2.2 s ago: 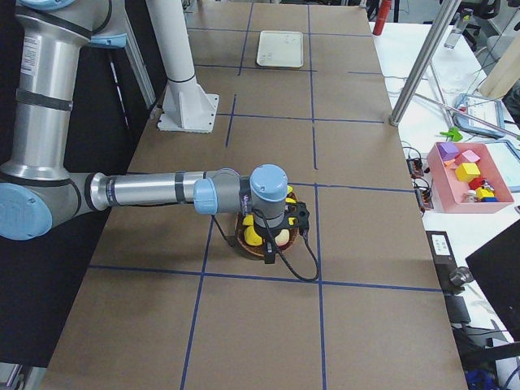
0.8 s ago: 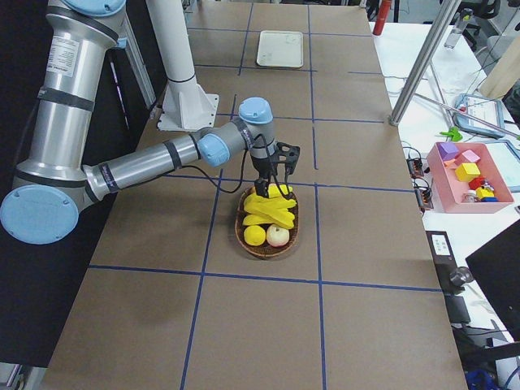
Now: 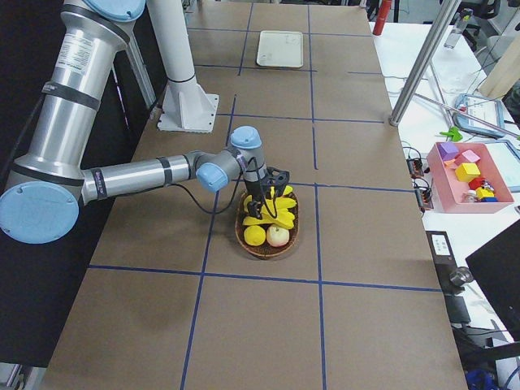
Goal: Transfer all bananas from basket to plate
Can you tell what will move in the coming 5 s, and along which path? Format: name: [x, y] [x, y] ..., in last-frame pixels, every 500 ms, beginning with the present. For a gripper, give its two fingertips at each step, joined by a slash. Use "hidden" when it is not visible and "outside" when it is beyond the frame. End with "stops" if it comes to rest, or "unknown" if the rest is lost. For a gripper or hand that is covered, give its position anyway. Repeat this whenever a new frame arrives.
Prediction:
yellow banana: [271, 214] [271, 214] [273, 212] [277, 199] [285, 174] [293, 149] [296, 126] [293, 103] [292, 85] [291, 75] [292, 72]
robot's left gripper: outside outside outside outside outside outside [304, 6]/[302, 11] [299, 39]/[298, 41] [301, 47]/[303, 47] [302, 56]/[309, 53] [294, 69]/[303, 66]
robot's right gripper: [269, 198]/[260, 217] [268, 204]/[261, 221] [266, 208]/[262, 216] [265, 197]/[264, 206] [277, 178]/[281, 187] [289, 151]/[293, 160] [293, 125]/[295, 134] [287, 102]/[288, 111] [282, 80]/[283, 88] [283, 70]/[283, 78] [283, 68]/[284, 76]

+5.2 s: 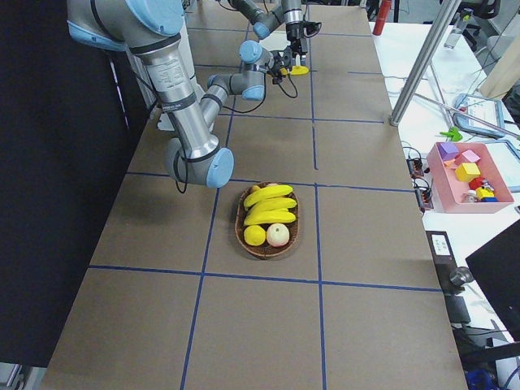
yellow banana: [292, 71] [292, 71] [293, 70] [293, 66] [291, 51] [289, 37] [287, 34] stops
robot's left gripper: [292, 72]/[300, 69] [293, 75]/[297, 74] [294, 75]/[297, 74] [297, 71]/[300, 70] [300, 54]/[303, 54] [295, 40]/[298, 41] [291, 35]/[293, 37] [288, 33]/[291, 36] [291, 28]/[296, 31] stops
robot's right gripper: [283, 68]/[283, 76] [283, 68]/[283, 76] [283, 64]/[284, 77] [290, 69]/[291, 90] [300, 99]/[300, 118] [302, 122]/[303, 141] [303, 124]/[304, 144] [302, 128]/[302, 148] [284, 155]/[288, 174] [265, 174]/[271, 193] [255, 183]/[260, 199]

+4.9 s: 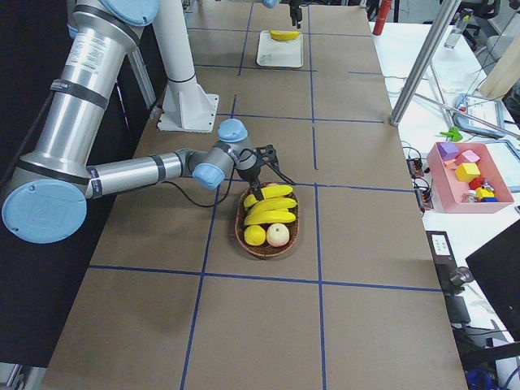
yellow banana: [269, 193] [269, 193] [269, 192] [269, 192] [270, 183] [282, 161] [297, 137] [305, 109] [308, 84] [308, 73] [306, 70]
robot's left gripper: [293, 27]/[298, 29] [293, 27]/[298, 29] [293, 27]/[297, 30] [293, 27]/[297, 30] [293, 27]/[297, 29] [296, 27]/[299, 28] [305, 31]/[307, 31] [307, 48]/[312, 46] [305, 66]/[311, 62] [300, 78]/[306, 73] [300, 80]/[305, 77]
robot's right gripper: [256, 182]/[261, 199] [250, 187]/[256, 201] [251, 193]/[255, 205] [252, 197]/[255, 203] [253, 187]/[256, 194] [263, 171]/[265, 178] [280, 140]/[282, 147] [289, 108]/[291, 115] [292, 84]/[293, 90] [290, 74]/[290, 80] [288, 72]/[289, 79]

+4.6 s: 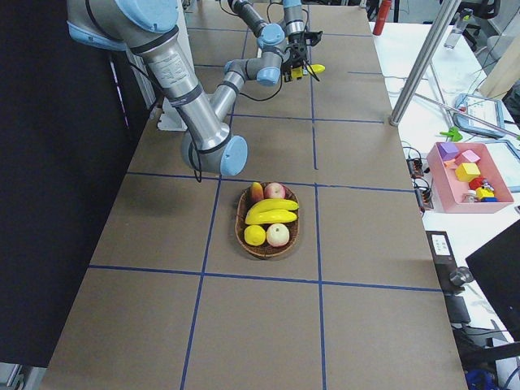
yellow banana: [307, 71] [306, 70] [304, 70] [302, 61] [300, 50] [296, 40] [288, 37] stops
robot's left gripper: [299, 79]/[305, 74] [301, 81]/[305, 78] [304, 80]/[307, 78] [305, 77]/[308, 76] [306, 58]/[309, 57] [295, 47]/[298, 47] [291, 42]/[293, 43] [292, 31]/[297, 33] [300, 25]/[305, 26] stops
robot's right gripper: [289, 73]/[290, 79] [288, 72]/[289, 79] [287, 69]/[289, 80] [288, 64]/[290, 82] [295, 88]/[296, 106] [296, 118]/[301, 135] [294, 137]/[301, 153] [290, 142]/[297, 159] [275, 160]/[283, 176] [263, 188]/[269, 204] [262, 204]/[266, 216]

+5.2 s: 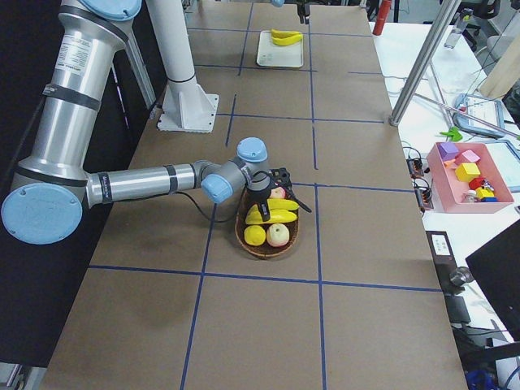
yellow banana: [271, 218] [271, 218] [271, 218] [271, 218] [271, 217] [272, 215] [273, 213] [282, 193] [293, 170] [301, 147] [302, 124]
robot's left gripper: [301, 24]/[306, 25] [301, 24]/[306, 25] [301, 24]/[306, 25] [301, 24]/[305, 25] [301, 24]/[305, 25] [301, 24]/[305, 25] [301, 24]/[305, 25] [302, 25]/[306, 25] [303, 25]/[307, 26] [309, 33]/[311, 33] [309, 49]/[312, 47]
robot's right gripper: [262, 208]/[266, 220] [263, 213]/[266, 225] [263, 213]/[266, 224] [262, 214]/[265, 225] [261, 213]/[264, 224] [261, 214]/[263, 222] [262, 209]/[264, 218] [271, 209]/[276, 218] [288, 177]/[293, 184] [293, 137]/[296, 145] [297, 107]/[299, 114]

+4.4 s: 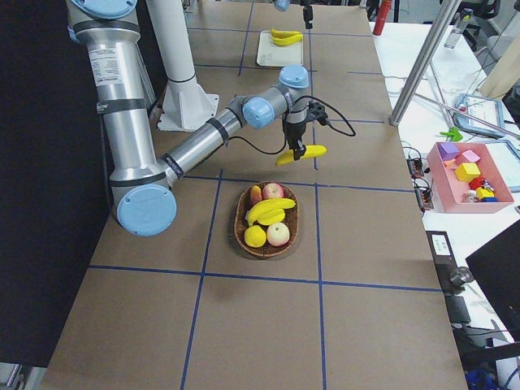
yellow banana: [301, 154] [302, 131] [303, 108] [305, 85] [304, 81] [303, 79] [303, 77] [303, 69] [304, 61] [301, 55] [296, 51]
robot's left gripper: [307, 30]/[310, 30] [309, 43]/[312, 41] [306, 65]/[311, 61] [306, 72]/[312, 68] [305, 78]/[313, 73] [307, 81]/[313, 78] [309, 81]/[312, 80] [309, 81]/[312, 79] [310, 68]/[313, 68] [307, 55]/[309, 55] [298, 47]/[301, 48]
robot's right gripper: [292, 149]/[296, 157] [295, 112]/[298, 119] [299, 97]/[300, 104] [296, 82]/[297, 90] [294, 77]/[296, 84] [294, 76]/[295, 83] [293, 76]/[295, 83] [294, 70]/[297, 88] [304, 87]/[305, 105] [311, 111]/[313, 129] [313, 127]/[316, 145]

